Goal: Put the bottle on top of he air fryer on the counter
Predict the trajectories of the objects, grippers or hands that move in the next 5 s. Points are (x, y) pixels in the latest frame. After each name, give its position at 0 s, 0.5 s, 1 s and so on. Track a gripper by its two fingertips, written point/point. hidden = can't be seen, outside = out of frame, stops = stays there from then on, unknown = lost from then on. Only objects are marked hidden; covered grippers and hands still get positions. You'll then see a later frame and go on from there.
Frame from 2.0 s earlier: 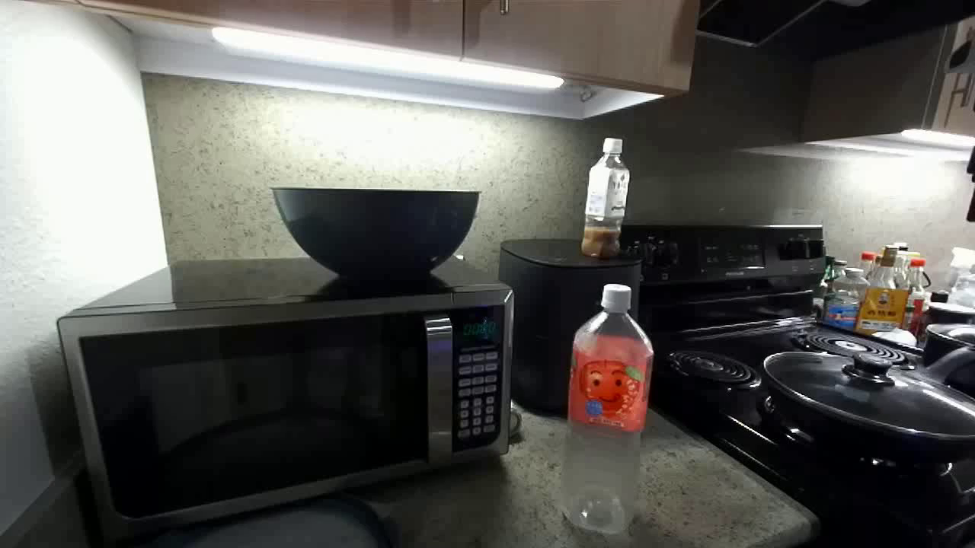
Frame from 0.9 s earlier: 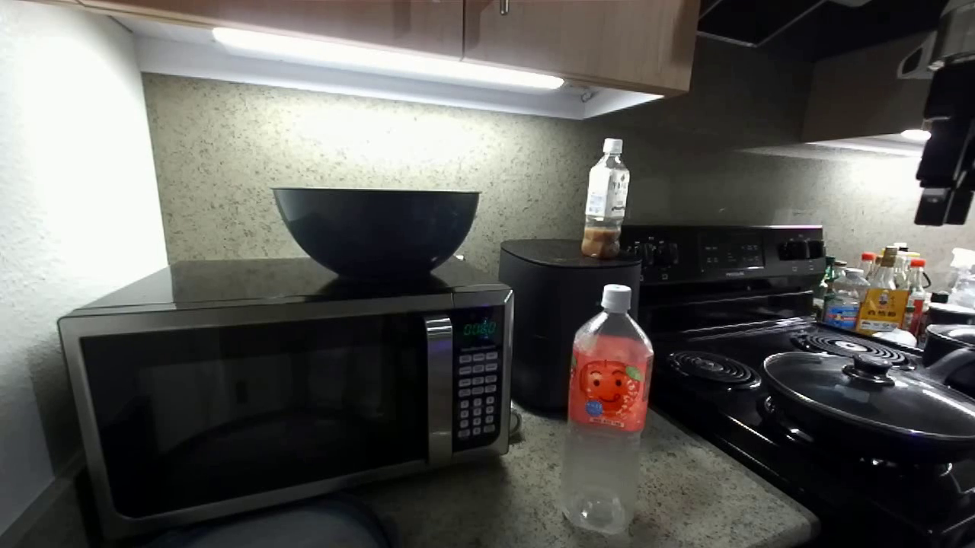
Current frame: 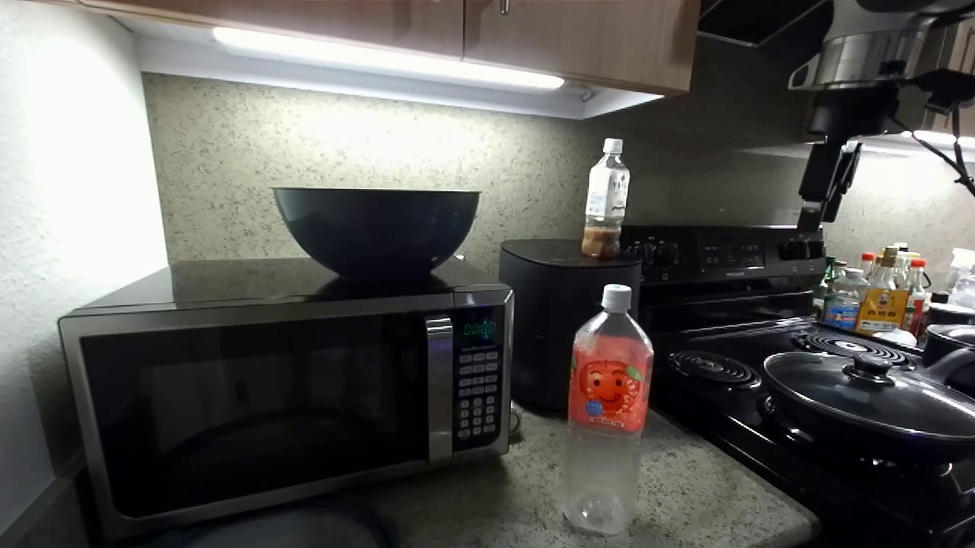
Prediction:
small clear bottle with brown liquid: (606, 199) (606, 199) (606, 199) (606, 199) (606, 199) (606, 199) (606, 199) (609, 199) (624, 201) (639, 203) (654, 206)
gripper: (825, 222)/(807, 231) (738, 220)/(709, 217) (725, 221)/(696, 218) (663, 211)/(635, 204) (644, 220)/(616, 214) (633, 201)/(604, 191) (628, 197)/(601, 190) (621, 204)/(597, 200) (610, 209)/(595, 206) (625, 211)/(607, 207) (665, 221)/(643, 214)

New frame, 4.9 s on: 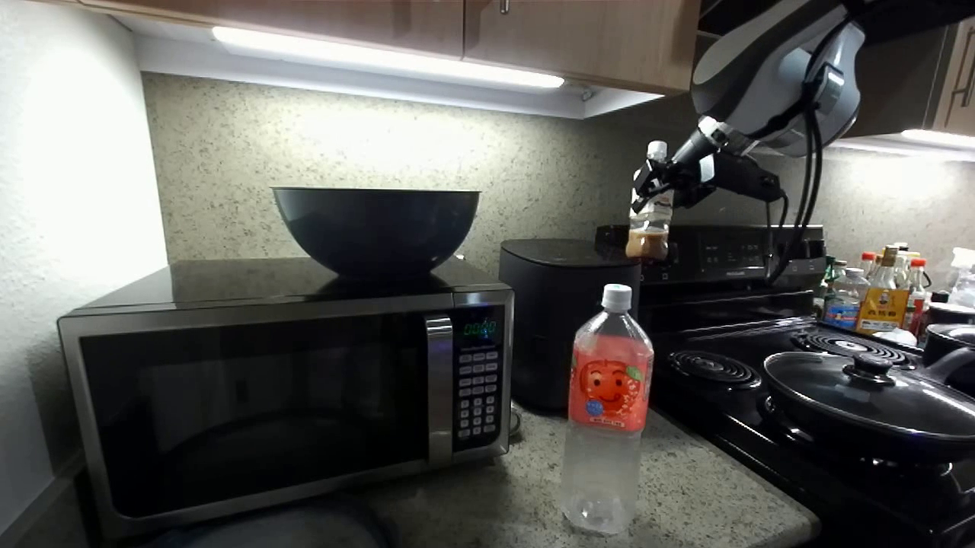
small clear bottle with brown liquid: (651, 204) (665, 211) (659, 233) (655, 250) (658, 258) (654, 313) (656, 341) (665, 336) (674, 327) (676, 330) (669, 347)
gripper: (655, 216)/(634, 211) (677, 223)/(654, 215) (664, 244)/(641, 237) (660, 262)/(636, 258) (662, 267)/(639, 264) (659, 323)/(634, 320) (663, 353)/(636, 349) (671, 367)/(644, 363) (686, 342)/(658, 336) (683, 338)/(656, 332) (678, 354)/(652, 349)

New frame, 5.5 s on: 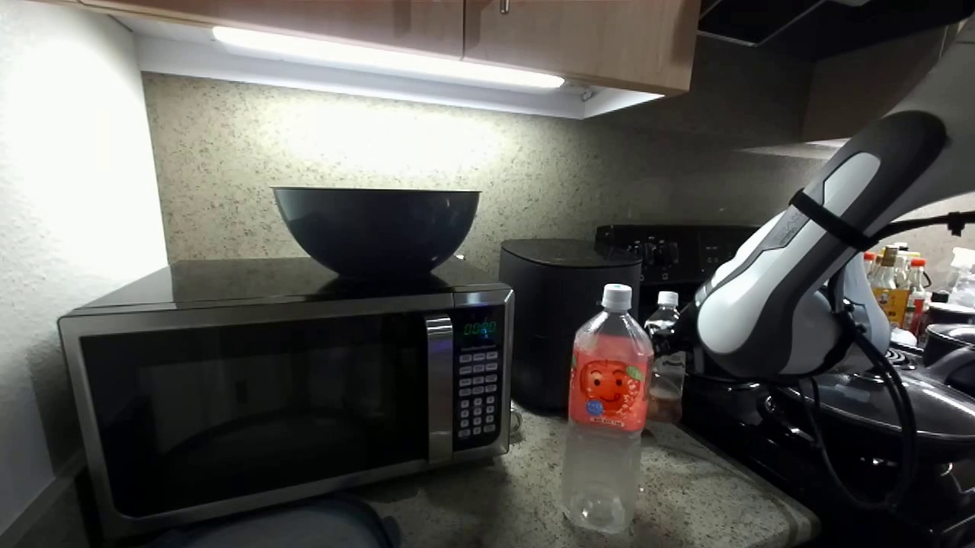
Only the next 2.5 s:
small clear bottle with brown liquid: (663, 362) (663, 377) (660, 382) (659, 384) stops
gripper: (670, 367)/(644, 363) (670, 386)/(641, 382) (677, 380)/(632, 372) (670, 351)/(626, 345) (665, 308)/(620, 304) (663, 306)/(619, 303)

